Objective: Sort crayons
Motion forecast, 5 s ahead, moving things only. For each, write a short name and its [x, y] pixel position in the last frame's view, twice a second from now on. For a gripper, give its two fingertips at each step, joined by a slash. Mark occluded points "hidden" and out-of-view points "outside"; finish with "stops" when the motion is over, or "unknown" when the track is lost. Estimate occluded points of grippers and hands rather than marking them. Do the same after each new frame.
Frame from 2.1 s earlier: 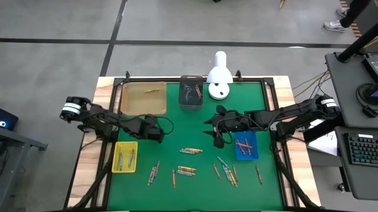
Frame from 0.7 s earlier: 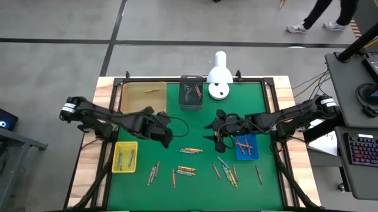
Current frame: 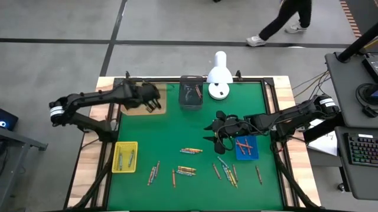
robot's left gripper: [144, 93]/[144, 93] [142, 92]/[142, 92] [140, 91]/[142, 93] [148, 86]/[151, 88] [167, 92]/[169, 94] [174, 104]/[175, 106] [175, 110]/[175, 112] [169, 117]/[169, 120] [165, 119]/[165, 123] [166, 121]/[166, 124] [170, 121]/[170, 123]
robot's right gripper: [203, 137]/[204, 130] [199, 130]/[200, 124] [196, 132]/[197, 127] [198, 132]/[199, 128] [195, 135]/[196, 133] [192, 145]/[193, 144] [187, 153]/[187, 152] [183, 156]/[184, 154] [185, 163]/[185, 160] [198, 152]/[198, 150] [203, 150]/[202, 148]

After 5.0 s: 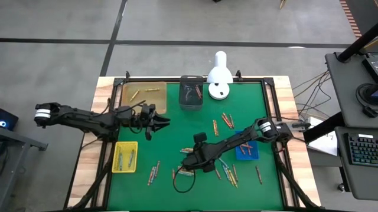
yellow crayon: [194, 150] [194, 150] [194, 150] [194, 150] [194, 150] hidden hidden hidden [182, 125] [180, 124] [178, 122]
robot's left gripper: [170, 121]/[170, 123] [173, 120]/[174, 122] [174, 118]/[174, 120] [174, 118]/[174, 120] [174, 118]/[174, 120] [174, 118]/[174, 120] [174, 117]/[174, 119] [174, 116]/[174, 119] [175, 119]/[174, 126] [178, 119]/[178, 126] [178, 122]/[178, 123]
robot's right gripper: [203, 150]/[202, 148] [202, 151]/[201, 149] [202, 152]/[202, 148] [201, 151]/[201, 147] [200, 150]/[199, 146] [199, 146]/[199, 145] [199, 136]/[199, 136] [193, 129]/[193, 129] [182, 127]/[182, 127] [179, 125]/[179, 125] [179, 125]/[179, 125]

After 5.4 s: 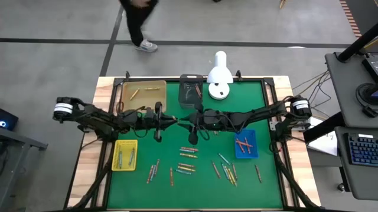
yellow crayon: [177, 120] hidden hidden hidden hidden [144, 94] stops
robot's left gripper: [177, 119]/[177, 119] [145, 94]/[145, 94] [142, 93]/[143, 93] [139, 95]/[141, 97] [154, 105]/[155, 106] [161, 115]/[162, 117] [162, 115]/[163, 117] [164, 114]/[165, 116] [164, 110]/[165, 112] [166, 120]/[166, 122] [168, 119]/[169, 121]
robot's right gripper: [179, 122]/[180, 118] [179, 117]/[181, 111] [179, 118]/[181, 113] [179, 119]/[181, 113] [179, 124]/[180, 119] [205, 135]/[206, 131] [217, 135]/[219, 131] [219, 124]/[221, 121] [226, 117]/[229, 114] stops

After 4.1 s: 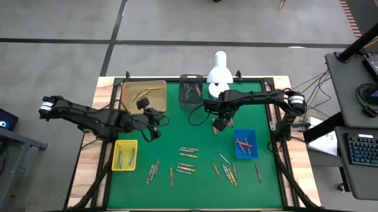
brown crayon: [231, 120] [231, 120] [231, 120] [231, 120] [231, 120] hidden hidden hidden [235, 112] [235, 112] hidden
orange crayon: [227, 119] [227, 119] [227, 119] [227, 119] [227, 119] hidden [217, 119] stops
orange crayon: [226, 121] [226, 121] [226, 121] [226, 121] [224, 121] [216, 121] stops
robot's right gripper: [226, 119]/[228, 115] [228, 119]/[230, 117] [228, 117]/[230, 114] [231, 116]/[234, 113] [226, 114]/[228, 112] [226, 112]/[226, 112] [242, 105]/[242, 105] [236, 106]/[239, 105] [234, 109]/[238, 108] [236, 110]/[236, 109] [236, 106]/[236, 106]

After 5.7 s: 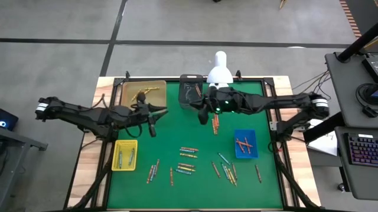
robot's left gripper: [167, 108]/[168, 111] [159, 104]/[160, 106] [153, 100]/[154, 103] [154, 102]/[155, 105] [155, 104]/[156, 106] [164, 132]/[165, 134] [164, 165]/[165, 167] [162, 178]/[163, 180] [153, 182]/[155, 183] [148, 180]/[150, 181] [146, 175]/[150, 179]
robot's right gripper: [190, 103]/[190, 103] [186, 89]/[186, 89] [185, 89]/[185, 89] [187, 87]/[187, 87] [182, 88]/[184, 85] [184, 110]/[184, 107] [199, 129]/[199, 126] [207, 135]/[207, 132] [212, 152]/[212, 149] [216, 153]/[215, 150] [216, 153]/[215, 151]

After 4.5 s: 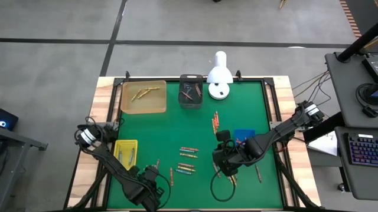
reddish crayon: hidden hidden hidden hidden hidden hidden hidden hidden [160, 121] [164, 117] [173, 118]
brown crayon: [157, 167] [157, 167] [157, 167] [157, 167] [163, 164] [168, 162] stops
robot's left gripper: [148, 180]/[150, 181] [146, 175]/[150, 179] [148, 170]/[152, 173] [148, 171]/[152, 174] [148, 171]/[152, 173] [150, 172]/[152, 173] [156, 171]/[156, 171] [162, 150]/[162, 150] [159, 121]/[159, 121] [159, 112]/[159, 112] [175, 122]/[175, 122]
robot's right gripper: [216, 153]/[215, 150] [216, 153]/[215, 151] [215, 154]/[215, 151] [215, 154]/[215, 151] [214, 154]/[214, 152] [214, 155]/[214, 152] [216, 156]/[216, 154] [207, 152]/[206, 150] [199, 134]/[198, 132] [197, 124]/[197, 121] [197, 128]/[197, 126]

